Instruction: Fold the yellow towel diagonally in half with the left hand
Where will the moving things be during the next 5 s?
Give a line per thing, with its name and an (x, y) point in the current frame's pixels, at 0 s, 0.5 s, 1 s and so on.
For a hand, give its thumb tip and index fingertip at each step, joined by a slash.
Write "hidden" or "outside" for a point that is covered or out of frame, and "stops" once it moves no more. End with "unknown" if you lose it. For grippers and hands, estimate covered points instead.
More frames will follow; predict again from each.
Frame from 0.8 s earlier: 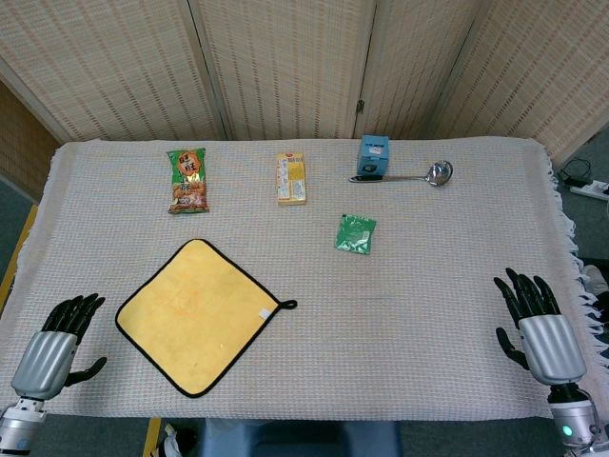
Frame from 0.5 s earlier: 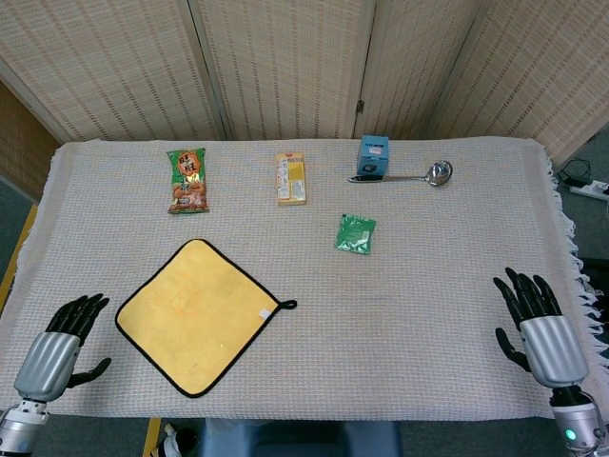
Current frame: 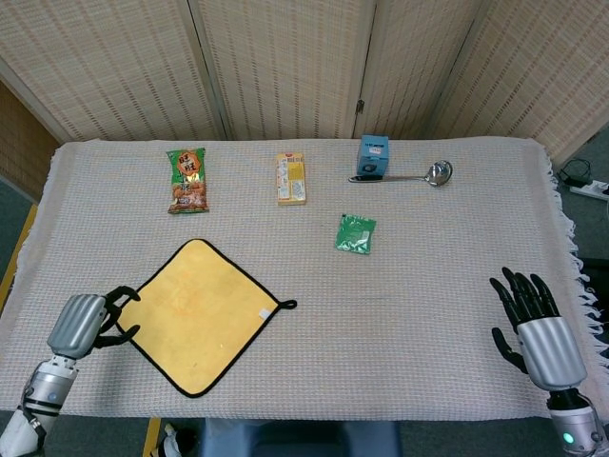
yellow towel with black trim: (197, 317) (197, 317) (197, 317) (197, 317) (197, 317) (197, 317) (197, 317) (197, 317) (197, 320) (198, 327) (197, 334)
left robot hand: (139, 327)/(139, 299) (160, 272)/(163, 256) (173, 260)/(175, 242) (186, 249)/(189, 230) (188, 245)/(191, 231) (189, 246)/(192, 235) (190, 248)/(192, 239) (191, 249)/(192, 242) (195, 269)/(195, 262) (190, 304)/(191, 296) (187, 338)/(188, 330)
right robot hand: (495, 329)/(491, 279) (499, 328)/(493, 279) (507, 327)/(503, 277) (513, 325)/(511, 276) (514, 325)/(513, 276) (515, 325)/(514, 275) (517, 325)/(515, 275) (517, 325)/(515, 275) (510, 329)/(507, 279) (504, 334)/(501, 284) (506, 337)/(502, 286)

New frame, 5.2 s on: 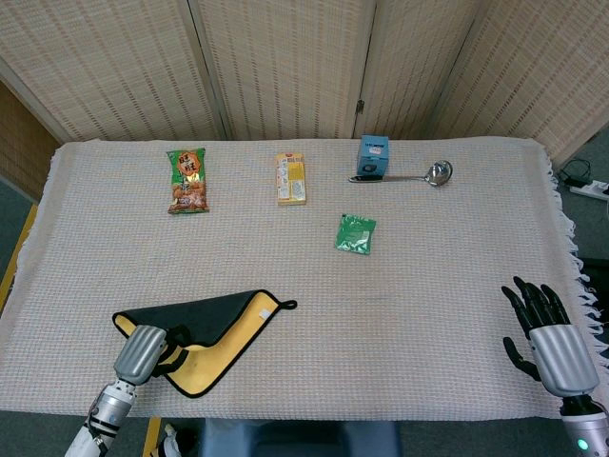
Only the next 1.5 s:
left robot hand: (187, 351)/(188, 344) (185, 370)/(187, 362) (185, 380)/(198, 344) (156, 361)/(167, 317)

